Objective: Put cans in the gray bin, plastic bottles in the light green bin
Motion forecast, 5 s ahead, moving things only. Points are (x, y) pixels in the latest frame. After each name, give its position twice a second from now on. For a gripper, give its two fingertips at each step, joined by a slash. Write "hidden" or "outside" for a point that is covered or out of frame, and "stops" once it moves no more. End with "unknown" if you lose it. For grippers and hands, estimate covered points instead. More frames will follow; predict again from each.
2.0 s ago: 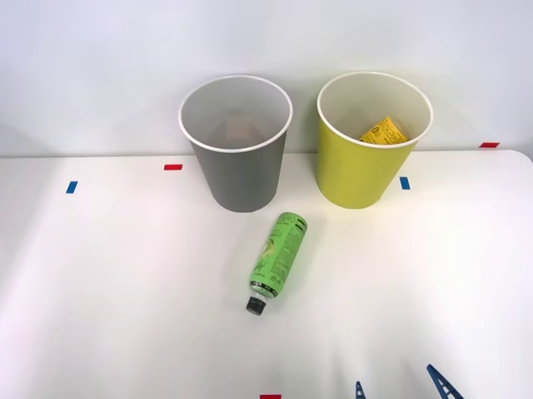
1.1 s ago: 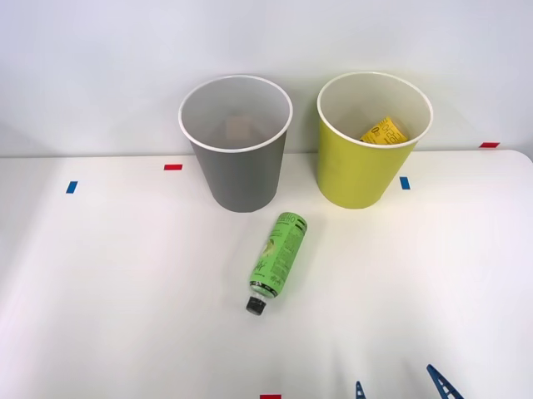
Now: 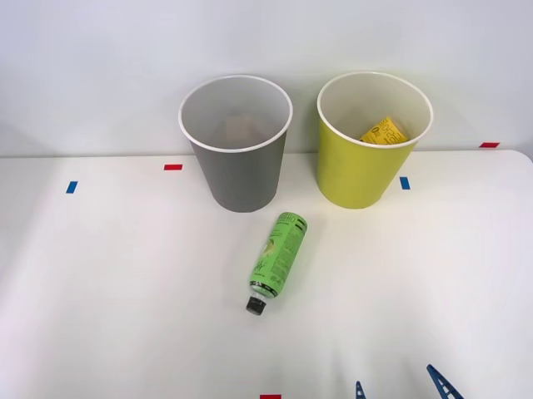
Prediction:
robot's right gripper: (363, 385)/(429, 370) (363, 385)/(429, 370) (363, 385)/(429, 370) (363, 385)/(429, 370) (363, 386)/(429, 372) (368, 370)/(431, 358) (368, 312)/(420, 317) (345, 270)/(390, 281) (309, 243)/(348, 274) (287, 234)/(328, 264) (279, 230)/(318, 260)

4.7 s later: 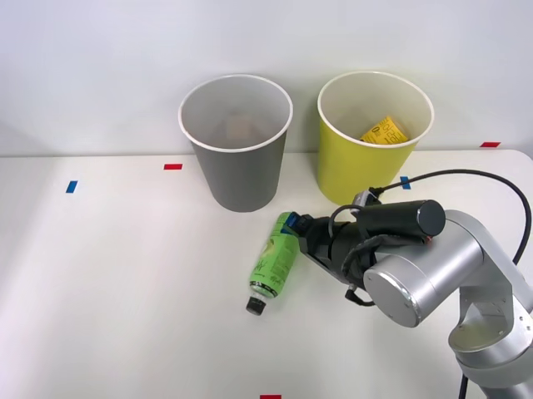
green plastic bottle with black cap: (278, 259) (278, 259) (278, 259) (278, 259) (278, 259) (282, 265) (290, 264) (296, 238) (302, 195) (310, 141) (337, 72)
robot's right gripper: (285, 232)/(325, 262) (272, 222)/(310, 252) (269, 223)/(308, 253) (269, 226)/(308, 254) (268, 224)/(306, 252) (282, 237)/(300, 247) (291, 249)/(298, 251) (285, 214)/(292, 213) (287, 161)/(294, 158) (281, 110)/(289, 108) (326, 20)/(335, 20)

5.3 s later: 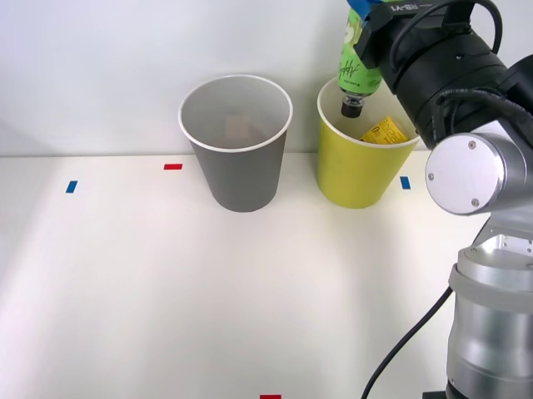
green plastic bottle with black cap: (365, 42) (385, 30) (379, 34) (371, 47) (359, 126) (363, 123) (368, 119) stops
robot's right gripper: outside outside outside outside outside (383, 52)/(458, 34) (423, 139)/(501, 129) (442, 211)/(516, 215) (438, 248)/(509, 252) (424, 255)/(491, 259) (425, 319)/(496, 320)

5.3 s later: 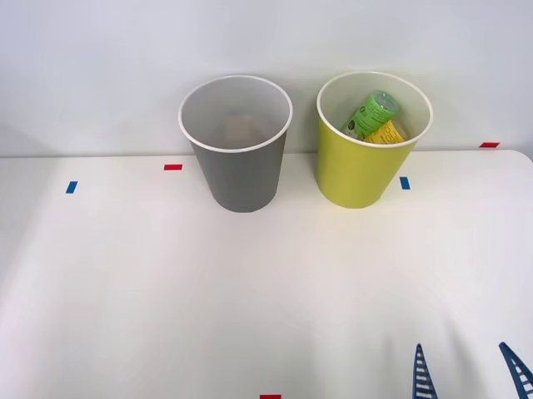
robot's right gripper: (424, 349)/(501, 348) outside/(460, 391) outside/(451, 394) stops

